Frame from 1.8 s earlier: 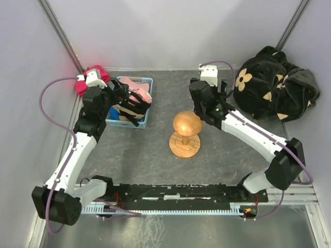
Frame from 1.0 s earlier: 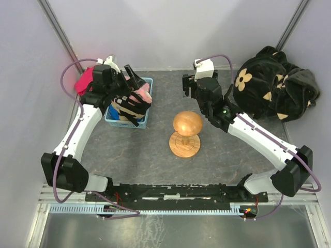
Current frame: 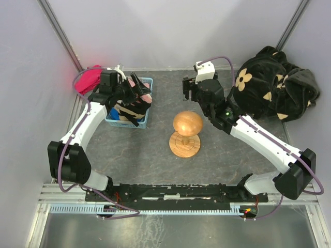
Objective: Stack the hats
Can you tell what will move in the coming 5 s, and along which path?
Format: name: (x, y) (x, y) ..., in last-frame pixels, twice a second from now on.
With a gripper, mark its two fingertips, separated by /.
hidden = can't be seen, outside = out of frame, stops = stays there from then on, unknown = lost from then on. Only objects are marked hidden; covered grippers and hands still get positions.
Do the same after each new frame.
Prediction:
robot's left gripper: (139, 99)/(150, 92) (142, 97)/(152, 90) (144, 98)/(152, 92) (148, 97)/(149, 96) (143, 93)/(144, 92) (139, 92)/(140, 92) (134, 95)/(138, 93) (134, 95)/(139, 92) (138, 94)/(140, 94) (138, 96)/(138, 96) (136, 97)/(136, 97)
robot's right gripper: (185, 86)/(202, 82) (184, 87)/(202, 83) (187, 90)/(204, 86) (195, 99)/(211, 94) (195, 106)/(211, 101) (167, 100)/(181, 91) (148, 104)/(158, 95) (148, 94)/(155, 88) (143, 91)/(150, 85) (140, 91)/(146, 87) (138, 93)/(142, 91)

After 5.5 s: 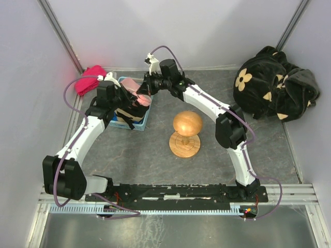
pink baseball cap with white logo: (136, 91) (136, 91) (135, 90) (136, 87) (142, 80) (144, 75) (145, 86) (146, 103) (148, 120) (149, 134) (158, 142)
robot's left gripper: (136, 98)/(136, 98) (135, 98)/(135, 98) (133, 99)/(133, 99) (132, 99)/(132, 99) (131, 99)/(131, 99) (129, 100)/(133, 98) (127, 97)/(132, 93) (123, 94)/(129, 89) (125, 90)/(132, 86) (126, 90)/(132, 85) (128, 92)/(135, 88)
robot's right gripper: (138, 92)/(138, 92) (139, 87)/(139, 87) (139, 78)/(139, 78) (138, 71)/(138, 71) (141, 58)/(141, 58) (143, 46)/(143, 46) (148, 57)/(148, 57) (149, 76)/(149, 76) (153, 97)/(153, 97) (149, 110)/(149, 110) (159, 121)/(159, 121)

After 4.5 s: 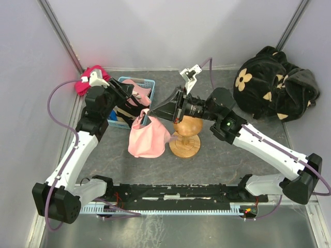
pink baseball cap with white logo: (149, 135) (159, 143) (170, 131) (182, 118) (187, 125) (190, 123) (194, 124) (189, 134) stops
robot's left gripper: (126, 89)/(132, 85) (129, 93)/(136, 90) (139, 97)/(146, 94) (145, 99)/(152, 97) (153, 102)/(161, 100) (156, 103)/(164, 102) (159, 109)/(167, 108) (164, 111)/(172, 111) stops
robot's right gripper: (148, 112)/(148, 112) (162, 121)/(162, 121) (179, 101)/(179, 101) (201, 90)/(201, 90) (206, 104)/(206, 104) (210, 100)/(210, 100) (213, 103)/(213, 103) (213, 111)/(213, 111) (210, 117)/(210, 117) (210, 120)/(210, 120) (209, 118)/(212, 120)

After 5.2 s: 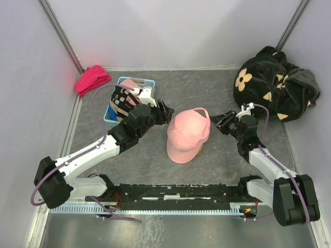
pink baseball cap with white logo: (188, 135) (188, 135) (188, 135) (188, 135) (188, 135) (187, 134) (185, 130) (182, 124) (183, 116) (184, 110) (184, 106)
wooden hat stand: (188, 134) (188, 134) (188, 134) (188, 134) (188, 134) (188, 133) (186, 130) (183, 124) (184, 117) (184, 111) (184, 108)
robot's left gripper: (164, 109)/(173, 110) (163, 109)/(172, 109) (148, 99)/(161, 96) (146, 106)/(156, 103) (154, 113)/(163, 111) (157, 109)/(166, 107) (158, 110)/(167, 108) (160, 101)/(170, 99) (160, 95)/(171, 94) (162, 88)/(172, 86) (160, 85)/(171, 83)
robot's right gripper: (209, 118)/(212, 121) (210, 118)/(213, 121) (215, 118)/(219, 121) (216, 133)/(217, 134) (200, 158)/(200, 158) (192, 159)/(192, 159) (189, 154)/(189, 154) (181, 147)/(181, 147) (182, 139)/(182, 139) (181, 133)/(181, 133) (180, 128)/(180, 128)

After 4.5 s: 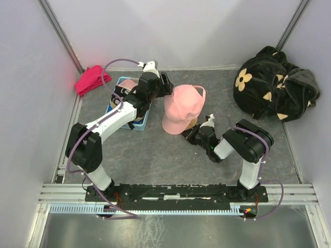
robot's left gripper: (162, 87)/(173, 86) (160, 85)/(171, 83) (145, 79)/(156, 76) (133, 84)/(145, 79) (124, 95)/(135, 87) (119, 99)/(128, 91) (116, 97)/(126, 89) stops
robot's right gripper: (181, 132)/(181, 132) (180, 128)/(180, 128) (179, 129)/(180, 129) (184, 141)/(187, 142) (163, 117)/(168, 116) (139, 104)/(146, 101) (139, 86)/(146, 84) (137, 95)/(144, 93) (137, 97)/(143, 95) (140, 97)/(141, 97) (139, 81)/(140, 81)

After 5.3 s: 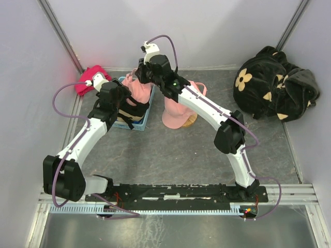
plain pink baseball cap: (137, 88) (142, 79) (136, 77) (130, 80) (137, 92) (138, 89) (143, 94) (154, 99) (162, 99) (168, 99) (175, 99)
robot's left gripper: (117, 96)/(126, 88) (116, 96)/(126, 87) (115, 93)/(124, 85) (104, 94)/(112, 84) (98, 93)/(105, 83) (104, 92)/(112, 82) (108, 92)/(116, 83) (119, 92)/(128, 83) (129, 89)/(139, 82) (135, 86)/(146, 80) (142, 83)/(154, 77)
robot's right gripper: (136, 72)/(137, 72) (132, 59)/(133, 59) (129, 44)/(130, 44) (119, 59)/(119, 59) (125, 63)/(125, 62) (134, 65)/(135, 64) (141, 71)/(142, 71) (157, 77)/(158, 77) (170, 76)/(171, 76) (179, 79)/(179, 79) (188, 81)/(189, 81)

